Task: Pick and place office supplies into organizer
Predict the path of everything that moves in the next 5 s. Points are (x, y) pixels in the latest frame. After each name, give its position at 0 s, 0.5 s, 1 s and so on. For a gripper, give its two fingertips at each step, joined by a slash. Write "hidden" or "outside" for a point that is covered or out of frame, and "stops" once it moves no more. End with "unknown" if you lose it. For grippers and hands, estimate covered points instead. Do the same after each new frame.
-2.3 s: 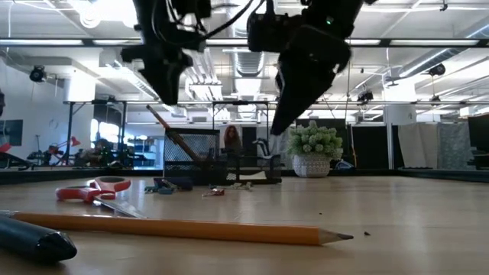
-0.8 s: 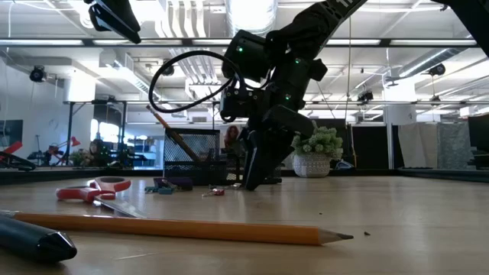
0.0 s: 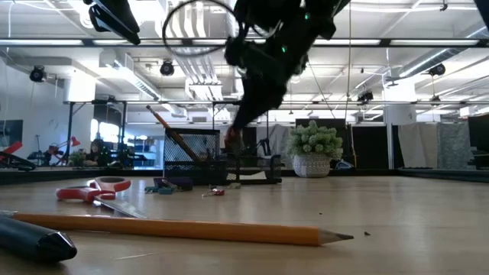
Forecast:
small pale binder clip: (232, 131) (216, 142) hidden hidden hidden hidden hidden hidden hidden hidden hidden
small yellow binder clip: (234, 186) (234, 186) (234, 186) (234, 186) (234, 186) (234, 186) (234, 186) (235, 186) (229, 162) hidden hidden
robot's right gripper: (234, 129)/(235, 129) (199, 145)/(202, 145) (198, 150)/(206, 149) (232, 162)/(225, 157) (247, 164)/(237, 161) (253, 182)/(241, 178) (241, 188)/(229, 184) (241, 191)/(234, 189) (241, 183)/(238, 182) (217, 147)/(217, 146) (216, 158)/(218, 157)

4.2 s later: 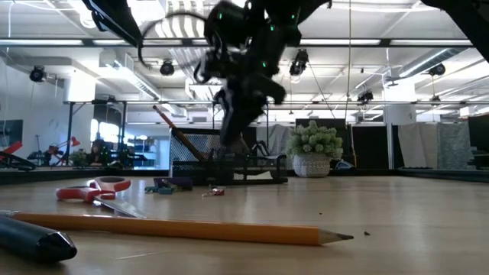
small red binder clip: (215, 192) (215, 192) (215, 192) (215, 192) (215, 192) (215, 192) (215, 192) (215, 192) (214, 192) (207, 192) (210, 174)
robot's right gripper: (224, 147)/(222, 146) (215, 156)/(216, 156) (215, 159)/(220, 157) (223, 133)/(218, 133) (240, 179)/(226, 176) (224, 172)/(212, 169) (224, 193)/(213, 187) (228, 193)/(217, 190) (222, 200)/(213, 197) (212, 189)/(210, 188) (212, 139)/(214, 138)

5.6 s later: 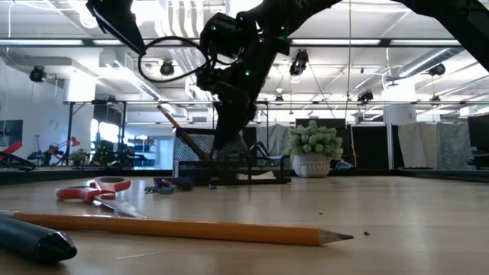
red-handled scissors: (101, 195) (101, 195) (101, 195) (101, 195) (101, 195) (101, 195) (102, 195) (102, 195) (107, 143) (148, 100) (164, 95)
robot's left gripper: (144, 54)/(143, 49) (144, 54)/(144, 49) (144, 54)/(144, 49) (145, 53)/(145, 48) (134, 80)/(132, 72) (94, 120)/(63, 118) (111, 174)/(81, 181) (96, 203)/(79, 207) (82, 162)/(78, 162) (142, 82)/(140, 83) (148, 86)/(147, 87)
robot's right gripper: (216, 146)/(218, 146) (224, 162)/(221, 161) (217, 165)/(215, 164) (214, 128)/(217, 130) (296, 42)/(297, 49) (339, 51)/(341, 56) (352, 63)/(353, 68) (351, 63)/(352, 68) (350, 65)/(351, 69) (343, 64)/(345, 68) (339, 63)/(342, 66)

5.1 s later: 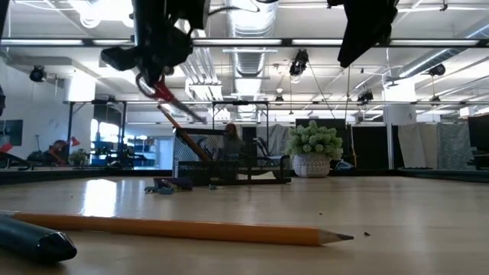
black mesh desk organizer: (228, 160) (228, 160) (230, 160) (231, 160) (231, 160) (231, 160) (232, 160) (232, 160) (235, 160) (238, 160) (240, 160)
red-handled scissors: (165, 95) (166, 94) (175, 115) (178, 123) (177, 123) (177, 123) (177, 122) (175, 121) (177, 120) (180, 120) (186, 121)
robot's left gripper: (153, 82)/(152, 83) (153, 82)/(152, 83) (163, 105)/(158, 107) (187, 91)/(180, 94) (184, 61)/(182, 62) (152, 75)/(157, 73) (145, 103)/(151, 101) (130, 102)/(136, 100) (168, 97)/(173, 93) (158, 95)/(163, 92) (142, 110)/(147, 106)
robot's right gripper: (340, 63)/(342, 66) (339, 63)/(342, 67) (339, 64)/(341, 67) (348, 81)/(351, 83) (356, 92)/(359, 94) (348, 89)/(351, 91) (345, 88)/(348, 90) stops

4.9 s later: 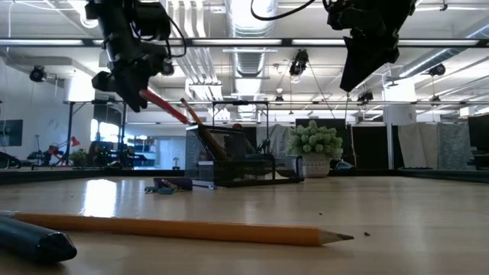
red-handled scissors: (183, 120) (198, 125) (198, 125) (198, 125) (203, 131) (201, 135) (197, 134) stops
robot's left gripper: (139, 110)/(144, 107) (172, 91)/(177, 85) (144, 101)/(148, 96) (132, 91)/(136, 85) (199, 122)/(207, 117) (194, 140)/(201, 140) (185, 98)/(192, 97) (156, 24)/(160, 15) (140, 3)/outside outside (132, 6)/outside
robot's right gripper: (342, 90)/(345, 91) (343, 90)/(345, 91) (356, 92)/(358, 95) (358, 103)/(360, 109) (316, 103)/(319, 106) (325, 113)/(327, 116) (307, 113)/(311, 116) (244, 159)/(249, 161) (180, 164)/(186, 166) (162, 144)/(168, 145) (200, 166)/(206, 166)

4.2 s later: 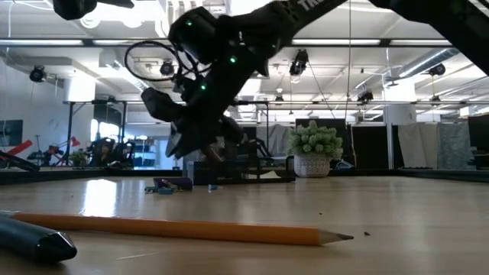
robot's left gripper: (133, 4)/outside (130, 3)/outside (132, 7)/outside (133, 6)/outside (133, 6)/outside (135, 5)/outside (135, 5)/outside (132, 6)/outside (126, 38)/(124, 30) (96, 83)/(68, 75) (50, 140)/outside
robot's right gripper: (168, 152)/(174, 153) (186, 163)/(192, 163) (189, 160)/(195, 160) (240, 134)/(245, 134) (248, 144)/(252, 145) (251, 163)/(256, 163) (250, 160)/(254, 160) (246, 96)/(249, 96) (253, 62)/(254, 65) (280, 30)/(287, 43) outside

